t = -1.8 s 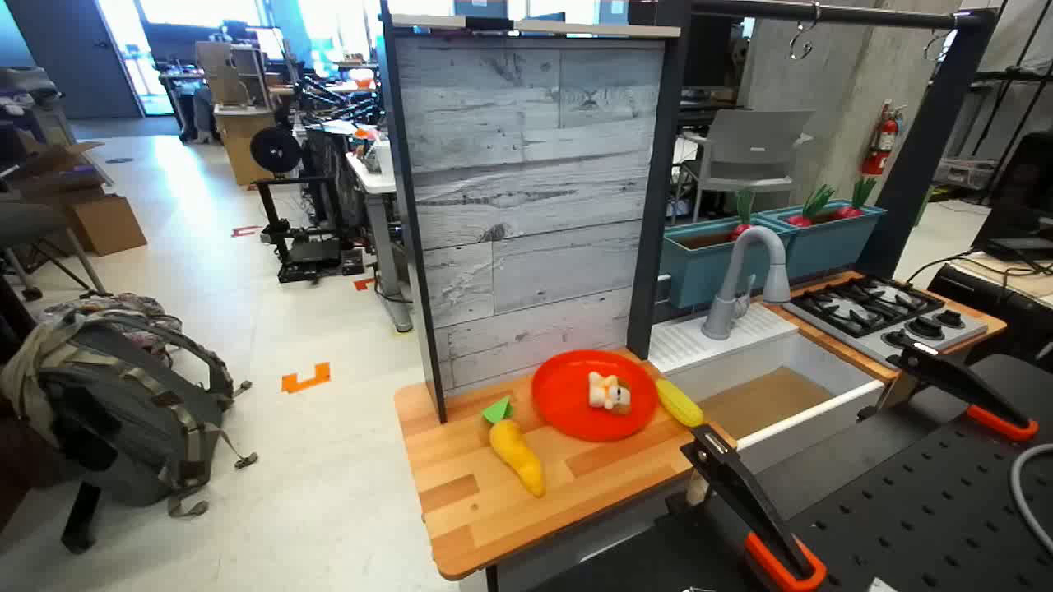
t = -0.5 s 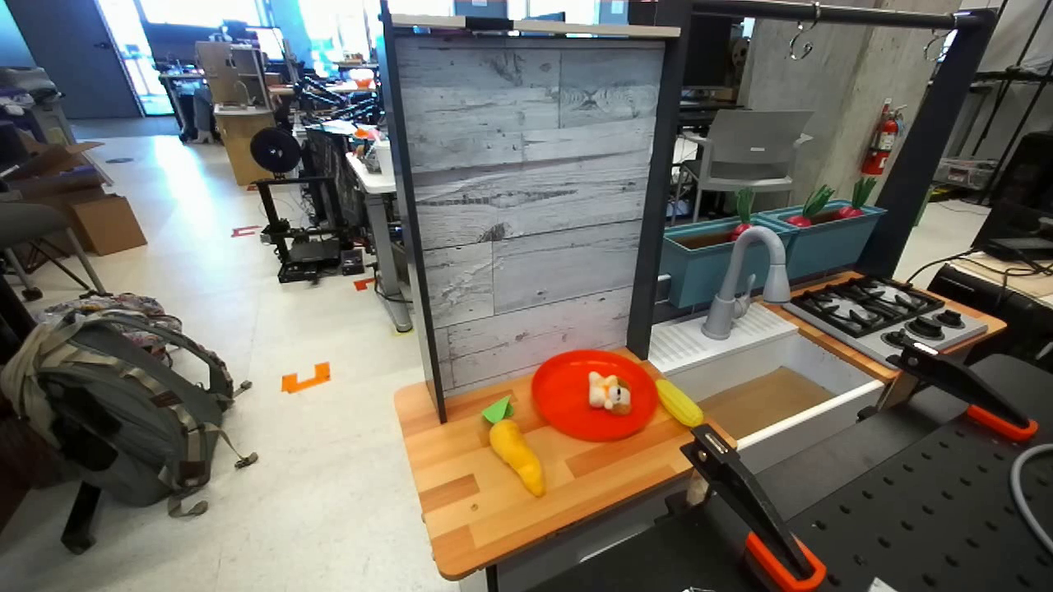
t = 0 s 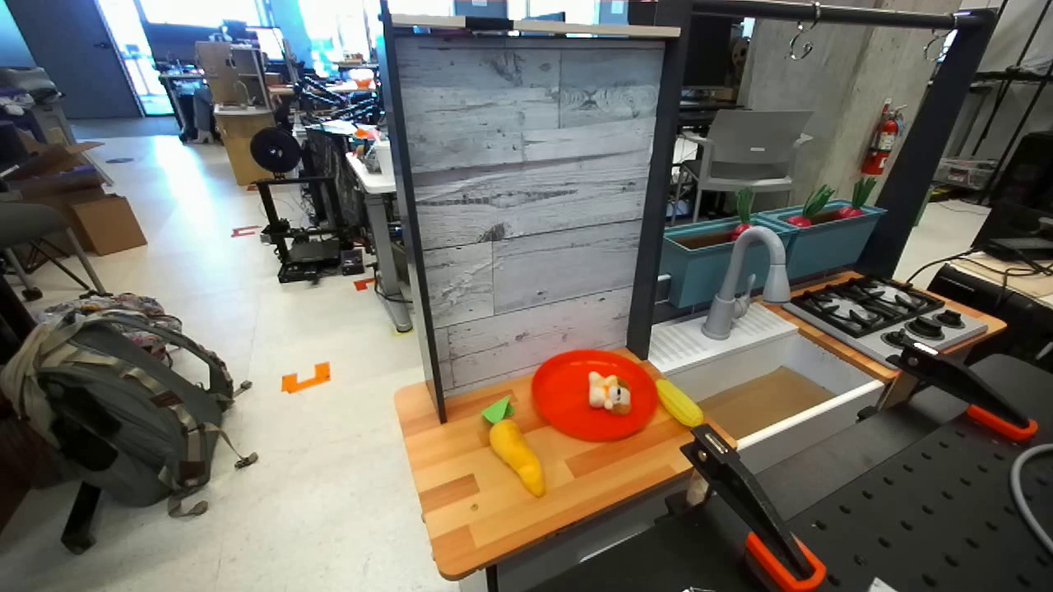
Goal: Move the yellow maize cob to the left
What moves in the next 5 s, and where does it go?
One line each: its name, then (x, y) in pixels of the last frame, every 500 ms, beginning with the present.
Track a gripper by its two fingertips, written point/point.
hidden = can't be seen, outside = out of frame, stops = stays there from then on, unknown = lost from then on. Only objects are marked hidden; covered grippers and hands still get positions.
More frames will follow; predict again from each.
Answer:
gripper: outside outside (882, 67)/(811, 62) (840, 157)/(774, 161) (800, 233)/(740, 243) (784, 291)/(726, 305) (763, 330)/(708, 345) (749, 364)/(696, 380) (734, 386)/(684, 404) (716, 395)/(668, 413) (700, 401)/(663, 415)

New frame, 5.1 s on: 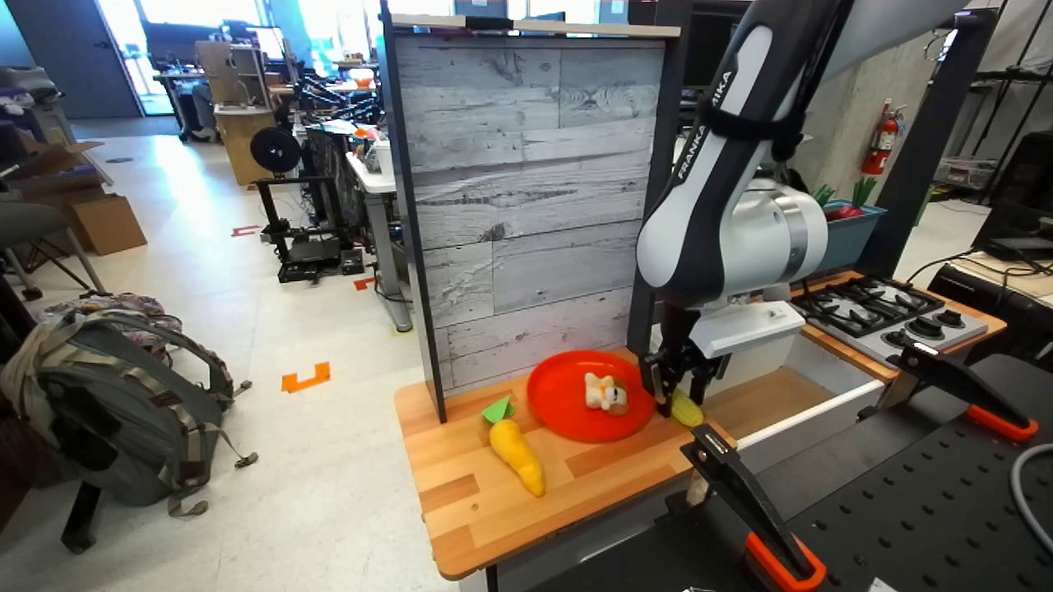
yellow maize cob: (680, 403) (681, 397) (681, 383) (638, 373) (584, 390) (548, 417) (553, 426) (552, 429) (551, 433) (548, 441) (545, 449)
red plate: (591, 396) (591, 396) (591, 396) (591, 396) (591, 396) (591, 396) (591, 396) (598, 395) (604, 394) (615, 398) (624, 405)
small plush animal: (605, 393) (605, 393) (605, 393) (605, 393) (605, 393) (605, 393) (605, 393) (605, 398) (604, 403) (599, 412) (592, 421)
gripper: (695, 402)/(665, 413) (684, 399)/(669, 404) (681, 387)/(668, 391) (644, 370)/(631, 375) (583, 393)/(569, 399) (546, 420)/(532, 429) (553, 429)/(540, 437) (560, 430)/(547, 438) (557, 435)/(544, 443) (559, 433)/(533, 449) (571, 419)/(521, 448)

